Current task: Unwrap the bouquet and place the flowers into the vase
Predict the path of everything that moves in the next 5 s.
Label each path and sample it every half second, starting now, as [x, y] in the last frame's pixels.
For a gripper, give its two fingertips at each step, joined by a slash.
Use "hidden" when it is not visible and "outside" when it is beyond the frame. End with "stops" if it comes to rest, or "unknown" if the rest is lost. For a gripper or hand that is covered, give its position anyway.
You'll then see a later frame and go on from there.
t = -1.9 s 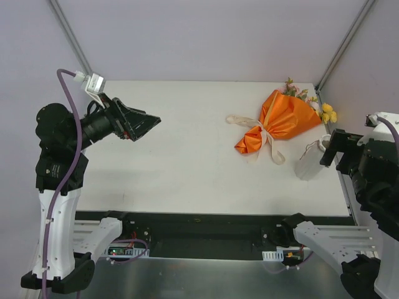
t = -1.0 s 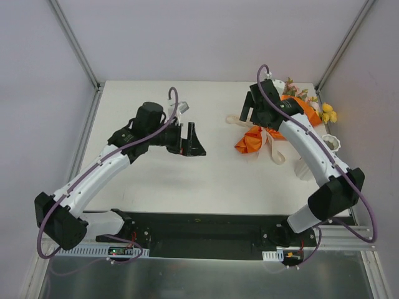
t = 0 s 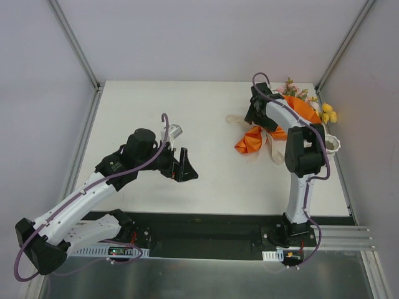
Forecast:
orange-wrapped flower bouquet: [285, 118] [279, 122] [273, 126] [269, 129] [269, 129] [269, 129] [269, 129] [269, 129] [266, 128] [261, 128] [257, 127]
cream ribbon: [261, 133] [253, 139] [246, 145] [242, 148] [242, 148] [242, 148] [242, 148] [242, 148] [240, 144] [236, 140] [232, 135]
robot's left gripper: [184, 167]/[198, 175] [186, 166]/[201, 172] [194, 162]/[205, 163] [209, 145]/[218, 147] [211, 140]/[218, 149] [221, 134]/[225, 143] [224, 138]/[227, 143] [223, 137]/[224, 138] [216, 124]/[217, 124] [203, 103]/[204, 103] [165, 97]/[166, 97]
robot's right gripper: [252, 124]/[270, 130] [234, 139]/[251, 140] [236, 148]/[255, 147] [240, 161]/[249, 161] [238, 163]/[246, 163] [240, 162]/[248, 163] [240, 163]/[248, 164] [242, 165]/[245, 165] [251, 161]/[251, 161] [266, 145]/[266, 145] [296, 136]/[296, 136]

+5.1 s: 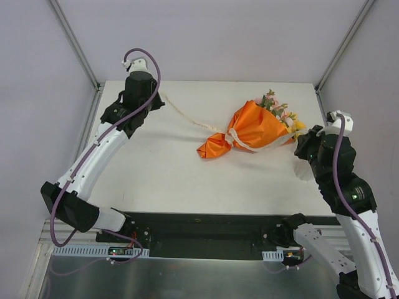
cream ribbon: [231, 134] [229, 135] [227, 137] [230, 144] [235, 155] [236, 156] stops
robot's left gripper: [158, 97]/[159, 96] [151, 93]/[152, 92] [162, 88]/[163, 88] [161, 86]/[182, 83] [201, 116]/[210, 115] [214, 137]/[222, 132] [215, 136]/[222, 134] [215, 141]/[221, 139] [216, 143]/[220, 142] stops
robot's right gripper: [301, 136]/[301, 136] [304, 145]/[304, 145] [280, 174]/[280, 174] [273, 185]/[289, 186] [246, 142]/[254, 143] [235, 129]/[240, 131] [231, 132]/[233, 133] [231, 137]/[232, 137] [229, 144]/[231, 145] [230, 148]/[232, 149] [232, 142]/[233, 142]

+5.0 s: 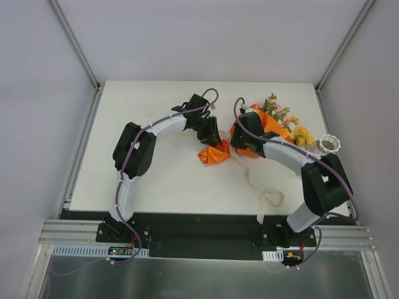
robot's right gripper: [232, 142]/[233, 142] [230, 140]/[231, 140] [229, 140]/[231, 140] [229, 141]/[231, 141] [230, 141]/[230, 141] [229, 138]/[229, 138] [231, 132]/[233, 132] [231, 142]/[235, 140] [230, 141]/[233, 140] stops

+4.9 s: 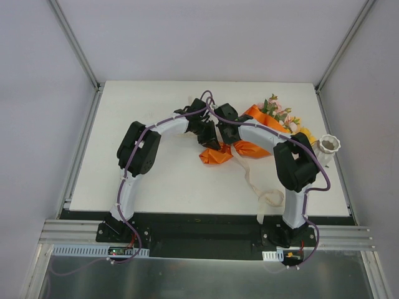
robot's right gripper: [230, 141]/[231, 141] [233, 137]/[233, 137] [227, 122]/[227, 122] [232, 141]/[236, 139] [231, 139]/[233, 138] [231, 139]/[232, 139] [229, 142]/[231, 141] [229, 144]/[233, 142] [231, 144]/[231, 144] [230, 140]/[230, 140] [230, 136]/[230, 136]

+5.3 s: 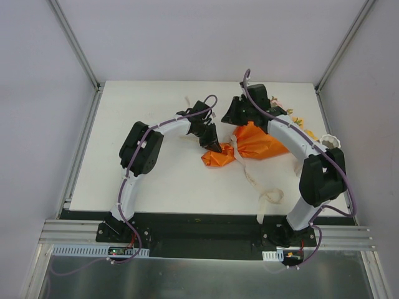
cream ribbon: [239, 158] [239, 158] [239, 158] [239, 158] [239, 158] [238, 162] [238, 161] [238, 160] [239, 159] [237, 145] [249, 105]
robot's right gripper: [223, 121]/[224, 121] [224, 140]/[229, 139] [229, 139]/[234, 137] [230, 138]/[233, 137] [229, 138]/[231, 137] [230, 149]/[235, 147] [228, 148]/[233, 146] [233, 144]/[234, 143] [232, 140]/[232, 140] [233, 104]/[233, 104] [276, 21]/[276, 21]

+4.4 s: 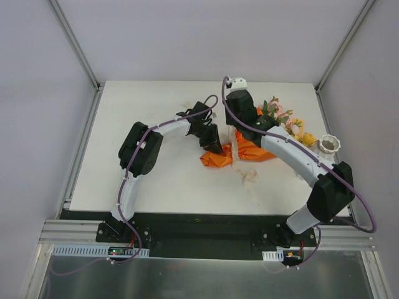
cream ribbon: [236, 151] [244, 109] [279, 86] [262, 126] [251, 151] [254, 154] [259, 155] [261, 155] [256, 157] [227, 157] [160, 156]
robot's left gripper: [219, 153]/[223, 151] [220, 153]/[223, 152] [220, 153]/[224, 151] [215, 142]/[224, 140] [230, 158]/[241, 178] [241, 145]/[260, 161] [268, 151]/[280, 169] [260, 154]/[268, 171] [268, 157]/[276, 173] [230, 125]/[231, 126] [101, 81]/[102, 80]
robot's right gripper: [231, 111]/[231, 111] [263, 37]/[263, 37] [328, 8]/[328, 8] [281, 91]/[281, 91] [263, 104]/[263, 104] [274, 117]/[274, 117] [282, 118]/[282, 118] [285, 117]/[285, 117] [282, 117]/[282, 117] [283, 125]/[303, 123] [262, 133]/[283, 131]

